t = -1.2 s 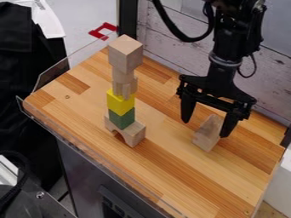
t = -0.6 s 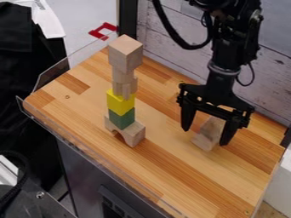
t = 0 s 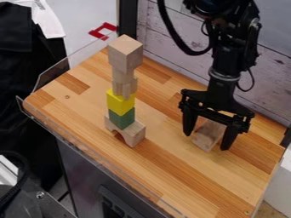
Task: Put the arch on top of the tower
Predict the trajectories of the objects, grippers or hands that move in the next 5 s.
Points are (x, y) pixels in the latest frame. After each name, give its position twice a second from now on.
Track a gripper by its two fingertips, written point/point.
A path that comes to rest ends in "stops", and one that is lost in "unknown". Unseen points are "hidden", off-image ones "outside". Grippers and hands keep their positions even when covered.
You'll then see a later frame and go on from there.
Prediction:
wooden arch block: (210, 132) (208, 130) (202, 119) hidden hidden hidden (113, 3) (118, 10) (124, 16) (130, 20) (132, 24)
black robot gripper: (187, 135)/(224, 150) (186, 138)/(221, 151) (184, 128)/(214, 137) outside outside outside (100, 10)/(126, 3) (107, 21)/(132, 14) (117, 29)/(142, 20) (127, 34)/(154, 23) (131, 38)/(159, 27)

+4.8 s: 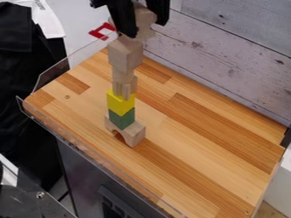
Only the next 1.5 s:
wooden arch block: (134, 22) (129, 26) (125, 31) (124, 31)
black robot gripper: (133, 36)/(161, 25) (128, 41)/(156, 30) (123, 46)/(154, 33) (119, 46)/(158, 31)

